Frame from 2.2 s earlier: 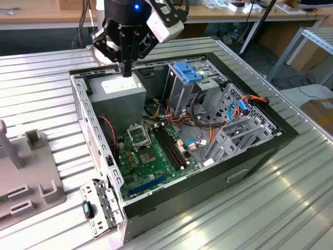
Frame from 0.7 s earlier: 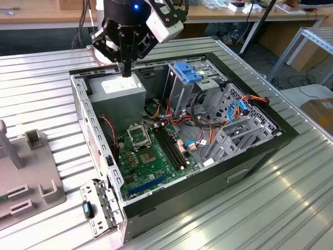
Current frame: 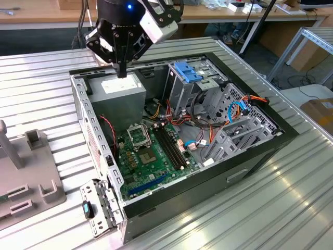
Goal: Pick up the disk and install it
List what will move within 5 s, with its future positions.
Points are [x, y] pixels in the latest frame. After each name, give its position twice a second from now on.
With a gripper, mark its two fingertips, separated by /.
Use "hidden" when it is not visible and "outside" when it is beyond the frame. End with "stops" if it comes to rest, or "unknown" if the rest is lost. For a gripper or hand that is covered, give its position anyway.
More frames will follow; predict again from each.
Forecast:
gripper: [120, 76]/[120, 76] [118, 76]/[118, 77] [117, 77]/[117, 77] [116, 77]/[115, 77] [114, 77]/[113, 77] [113, 77]/[112, 78] [111, 78]/[111, 78] [107, 78]/[107, 79] [103, 79]/[103, 79] stops

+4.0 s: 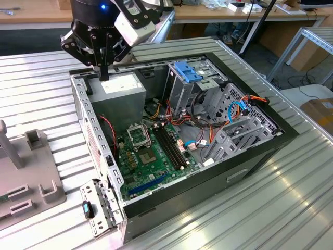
gripper: [103, 79]/[103, 79] [102, 79]/[102, 79] [101, 80]/[100, 80] [98, 80]/[97, 80] [95, 81]/[94, 81] [90, 81]/[90, 81] [87, 82]/[86, 82] [81, 83]/[80, 83] [76, 84]/[76, 84] [71, 85]/[71, 85] [66, 86]/[65, 86]

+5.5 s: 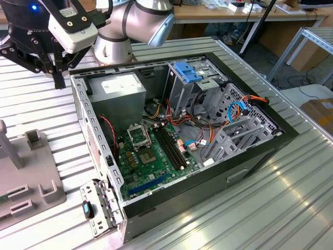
gripper: [61, 87]/[61, 87] [59, 87]/[59, 87] [58, 87]/[58, 87] [57, 87]/[57, 87] [55, 88]/[54, 88] [52, 88]/[51, 88] [48, 89]/[47, 89] [42, 90]/[42, 90] [37, 91]/[37, 91] [32, 92]/[32, 92] [26, 93]/[26, 93]

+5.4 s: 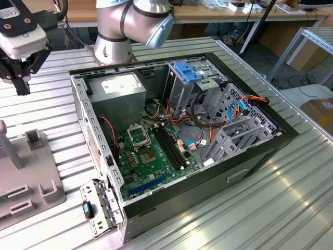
gripper: [25, 93]/[25, 93] [25, 93]/[25, 93] [24, 93]/[23, 93] [23, 93]/[23, 93] [22, 94]/[22, 94] [21, 94]/[21, 94] [18, 94]/[18, 94] [17, 94]/[17, 94] [16, 95]/[16, 95] [13, 95]/[13, 95] [10, 96]/[10, 96]

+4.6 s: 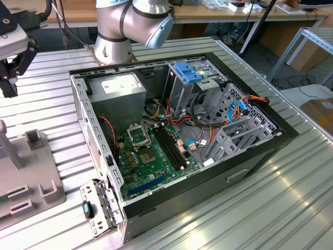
gripper: [13, 95]/[12, 95] [10, 96]/[9, 96] [7, 96]/[7, 96] [6, 97]/[5, 97] [4, 97]/[3, 97] [2, 97]/[1, 97] [0, 98]/[0, 98] outside outside outside outside

